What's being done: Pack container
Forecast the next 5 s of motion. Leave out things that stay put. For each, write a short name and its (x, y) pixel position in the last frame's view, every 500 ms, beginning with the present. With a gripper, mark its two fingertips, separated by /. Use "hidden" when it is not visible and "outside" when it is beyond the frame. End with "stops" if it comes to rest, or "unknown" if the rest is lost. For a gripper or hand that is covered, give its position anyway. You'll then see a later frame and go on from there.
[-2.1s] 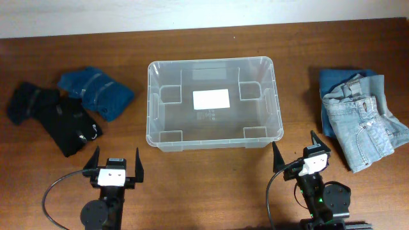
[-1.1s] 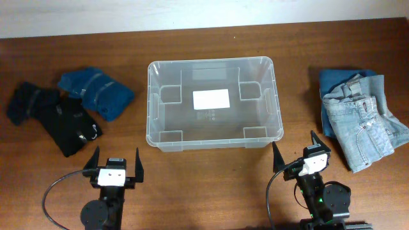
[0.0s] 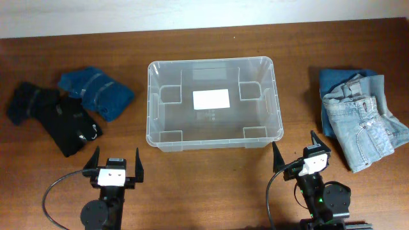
light-wash folded jeans: (364, 121) (364, 121) (364, 121) (364, 121) (364, 121) (364, 121) (364, 121) (364, 121) (363, 121) (360, 118) (357, 107)
robot's right gripper: (274, 142)/(307, 133) (275, 142)/(306, 136) (281, 125)/(314, 124) (283, 120)/(316, 122) (330, 129)/(359, 147) (360, 137)/(379, 160) (359, 135)/(377, 154) (363, 142)/(382, 162) (359, 144)/(373, 162) (353, 143)/(353, 143) (364, 121)/(364, 121)

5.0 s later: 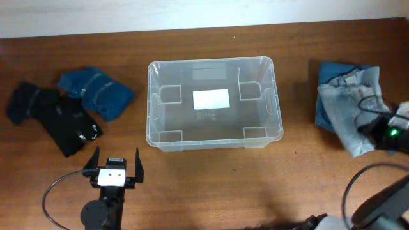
light-wash folded jeans: (357, 109) (361, 69) (282, 68) (260, 83) (247, 87) (240, 89) (238, 95) (236, 100) stops
robot's right gripper: (361, 125)/(361, 125) (351, 69)/(352, 69) (274, 66)/(274, 66) (241, 82)/(241, 82) (231, 78)/(231, 78) (227, 88)/(227, 88) (215, 88)/(237, 90) (232, 83)/(248, 82) (310, 75)/(331, 85) (364, 120)/(371, 138) (348, 130)/(354, 146)

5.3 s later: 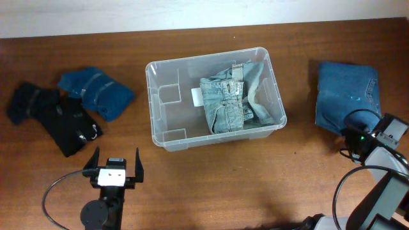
dark blue folded jeans: (349, 100) (349, 100) (348, 100) (348, 114) (326, 90) (312, 68) (255, 64) (233, 74) (235, 82) (236, 89) (238, 94)
robot's right gripper: (346, 129)/(352, 145) (347, 123)/(353, 137) (348, 124)/(348, 124) (360, 103)/(360, 103) (342, 66)/(342, 66) (319, 28)/(319, 28) (249, 30)/(249, 30) (235, 35)/(236, 35) (229, 39)/(242, 47) (226, 63)/(243, 70) (235, 88)/(252, 92)

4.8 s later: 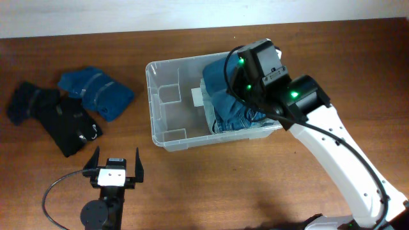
robot's left gripper: (100, 147)/(136, 149) (100, 147)/(136, 149) (100, 147)/(136, 149) (100, 147)/(136, 149) (100, 147)/(136, 149) (100, 147)/(136, 149) (100, 147)/(136, 149) (100, 147)/(136, 149) (100, 147)/(136, 149) (96, 144)/(133, 145) (79, 109)/(117, 106)
robot's right gripper: (232, 81)/(250, 87) (247, 86)/(248, 86) (247, 107)/(247, 107) (249, 104)/(249, 104) (264, 105)/(264, 105) (254, 113)/(254, 113) (253, 116)/(254, 116) (291, 72)/(309, 78) (334, 79)/(362, 98) (338, 79)/(366, 99) (338, 79)/(366, 100)

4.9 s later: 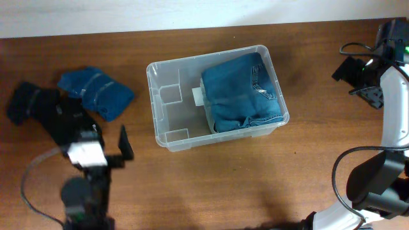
blue taped clothing bundle: (97, 93) (97, 93) (97, 93) (97, 91) (96, 85) (101, 78) (148, 70) (186, 97) (187, 110) stops
robot's left gripper: (83, 126)/(121, 123) (95, 78)/(127, 76) (82, 86)/(107, 67) (95, 106)/(114, 88) (105, 100)/(107, 98) (88, 77)/(92, 76) (157, 75)/(162, 75) (185, 99)/(190, 100) (169, 99)/(200, 102) (93, 93)/(128, 81) (54, 142)/(80, 119)

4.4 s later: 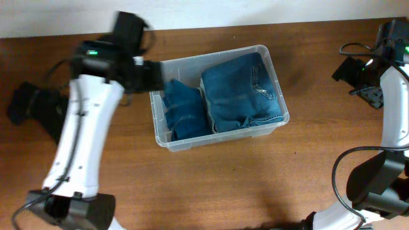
black garment with white logo: (69, 125) (69, 125) (69, 125) (71, 125) (68, 125) (101, 77) (180, 77) (185, 96) (185, 98) stops
robot's left gripper: (117, 88)/(152, 82) (49, 134)/(77, 111) (63, 143)/(87, 123) (74, 138)/(80, 134) (70, 130)/(71, 130) (100, 81)/(101, 80) (176, 81)/(177, 80) (163, 86)/(196, 84) (68, 72)/(103, 60) (42, 106)/(71, 95) (40, 105)/(69, 97)

